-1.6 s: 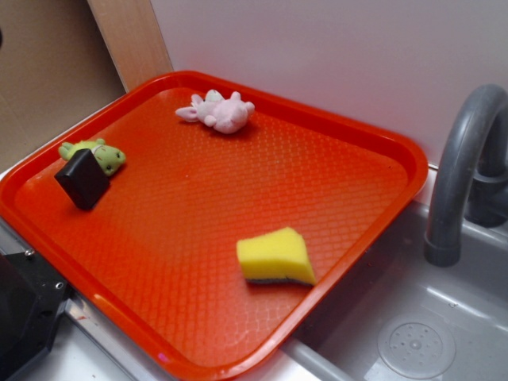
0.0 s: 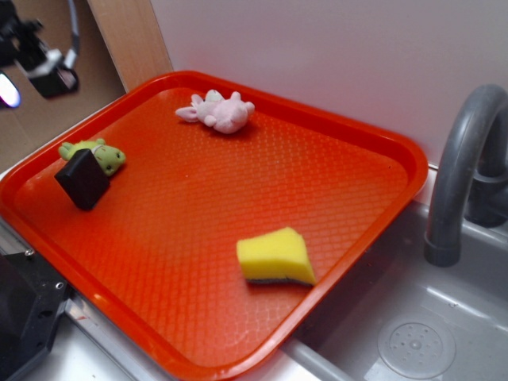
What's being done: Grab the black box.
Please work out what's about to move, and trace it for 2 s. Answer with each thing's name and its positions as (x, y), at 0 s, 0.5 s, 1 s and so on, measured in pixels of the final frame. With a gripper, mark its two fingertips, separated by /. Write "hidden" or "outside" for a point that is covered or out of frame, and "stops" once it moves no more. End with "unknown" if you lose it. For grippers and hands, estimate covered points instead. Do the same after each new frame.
black box: (83, 179) (83, 179) (79, 182) (88, 83) hidden
robot's right gripper: (8, 100)/(57, 90) (59, 171)/(101, 167) (72, 188)/(104, 186) (90, 95)/(115, 93) outside

